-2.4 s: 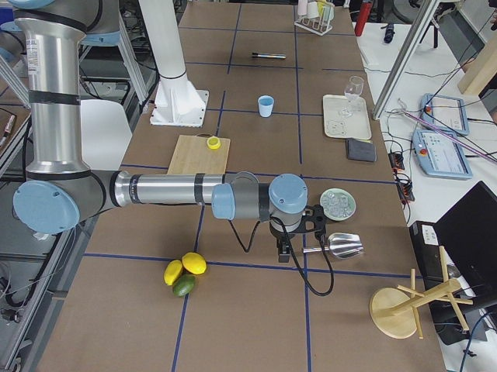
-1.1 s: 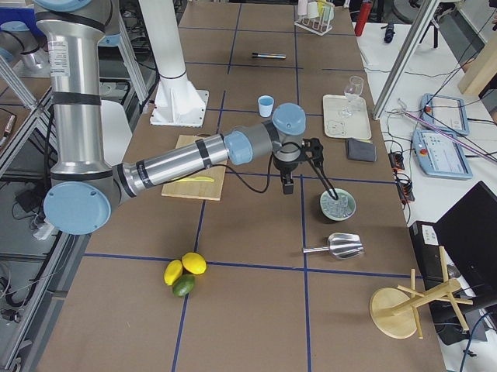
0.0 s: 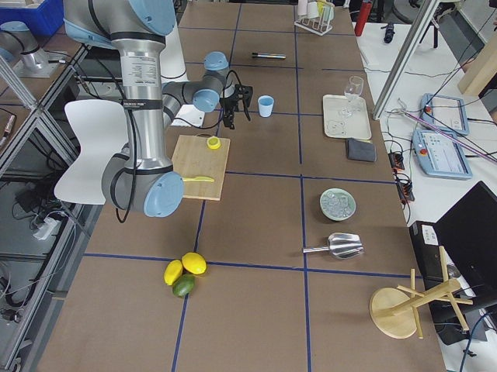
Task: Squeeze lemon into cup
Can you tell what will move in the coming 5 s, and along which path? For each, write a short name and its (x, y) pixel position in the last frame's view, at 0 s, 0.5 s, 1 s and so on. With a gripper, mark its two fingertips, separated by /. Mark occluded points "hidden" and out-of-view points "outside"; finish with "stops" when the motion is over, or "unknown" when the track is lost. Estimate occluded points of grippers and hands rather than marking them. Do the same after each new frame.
robot's right gripper: (238, 113)/(233, 129) (225, 123)/(221, 137) (220, 132)/(217, 147) (218, 133)/(215, 148) (216, 134)/(214, 149) (216, 137)/(213, 151) stops

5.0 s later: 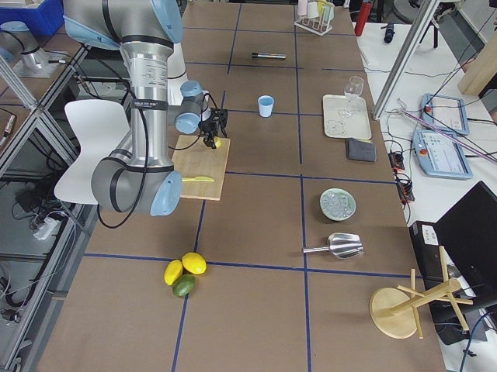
yellow lemon slice: (215, 141) (218, 138) (222, 134) (226, 128) (239, 107) (250, 94) (260, 92) (269, 91) (269, 94) (269, 96) hidden
robot's right gripper: (216, 140)/(214, 148) (217, 138)/(215, 146) (219, 136)/(217, 144) (226, 128)/(224, 136) (239, 108)/(236, 116) (251, 90)/(249, 97) (262, 88)/(260, 95) (269, 90)/(267, 97) (269, 94)/(267, 101) stops

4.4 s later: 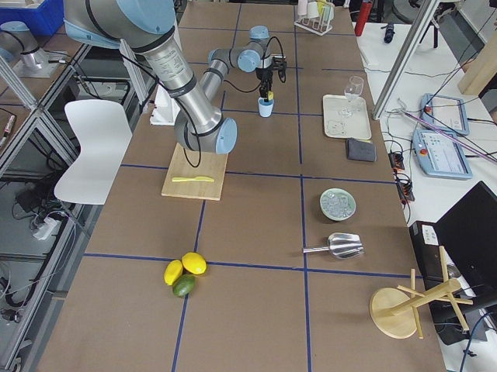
robot's left gripper: outside outside outside (290, 4)/(289, 10) (290, 14)/(288, 21) (282, 32)/(280, 39) (278, 44)/(276, 51) (276, 49)/(274, 57) (274, 51)/(273, 58) stops
robot's right gripper: (269, 95)/(266, 102) (269, 94)/(266, 103) (273, 91)/(268, 102) (278, 100)/(276, 113) (280, 116)/(281, 130) (286, 130)/(290, 147) (287, 142)/(292, 162) (287, 160)/(295, 181) (287, 163)/(295, 185) stops

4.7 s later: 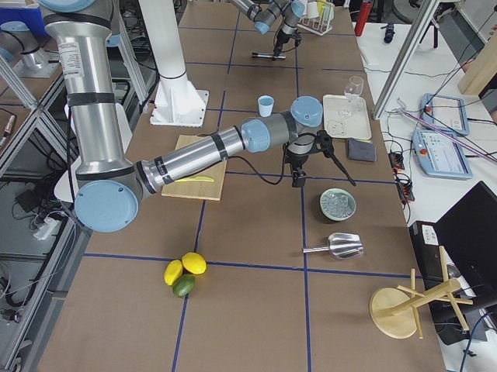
metal muddler with black tip: (269, 56) (270, 55) (271, 54) (279, 50) (286, 46) (292, 44) (288, 52) (283, 60) (280, 67) (279, 72) (278, 77)
robot's left gripper: (274, 53)/(272, 60) (273, 55)/(272, 60) (275, 55)/(275, 57) (284, 47)/(283, 49) (297, 37)/(297, 40) (298, 40)/(298, 43) (292, 50)/(291, 52) (287, 57)/(286, 59) (284, 63)/(283, 65) (283, 66)/(282, 68) (283, 72)/(282, 74)
robot's right gripper: (287, 164)/(294, 185) (287, 164)/(294, 185) (287, 164)/(295, 185) (288, 162)/(296, 184) (288, 165)/(294, 187) (283, 178)/(288, 201) (278, 188)/(280, 212) (276, 193)/(278, 217) (276, 213)/(277, 239) (273, 233)/(274, 261) (272, 235)/(274, 263)

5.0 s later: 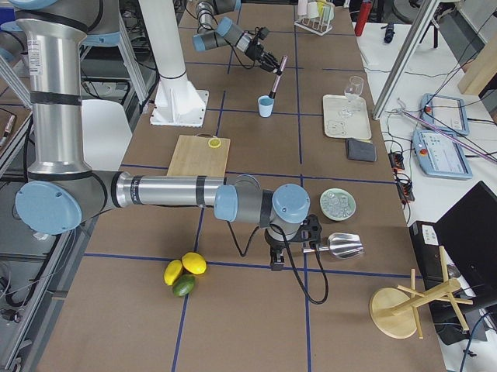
metal muddler with black tip: (278, 77) (275, 83) (273, 88) (271, 87) (273, 80) (279, 68) (285, 56) (284, 48) (273, 44) (266, 41) (263, 40)
robot's left gripper: (283, 72)/(282, 74) (280, 77)/(279, 80) (277, 85)/(275, 87) (276, 84)/(275, 87) (279, 71)/(277, 74) (289, 57)/(287, 59) (295, 52)/(293, 54) (290, 44)/(289, 47) (280, 40)/(280, 43) (270, 42)/(270, 45) (269, 40)/(268, 43)

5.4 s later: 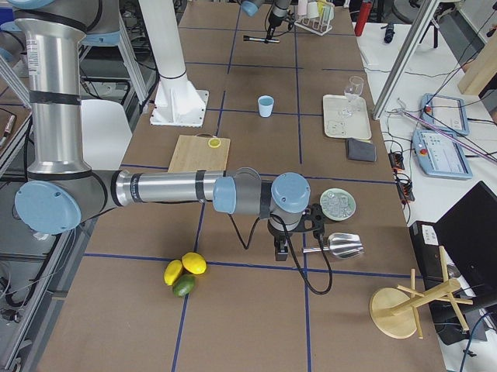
metal muddler with black tip: (261, 40) (262, 42) (263, 43) (265, 45) (266, 47) stops
robot's left gripper: (266, 40)/(265, 43) (266, 42)/(265, 45) (269, 45)/(269, 47) (271, 46)/(270, 49) (271, 47)/(271, 50) (273, 44)/(271, 52) (283, 37)/(282, 46) (297, 21)/(297, 29) (298, 1)/(297, 9) outside outside

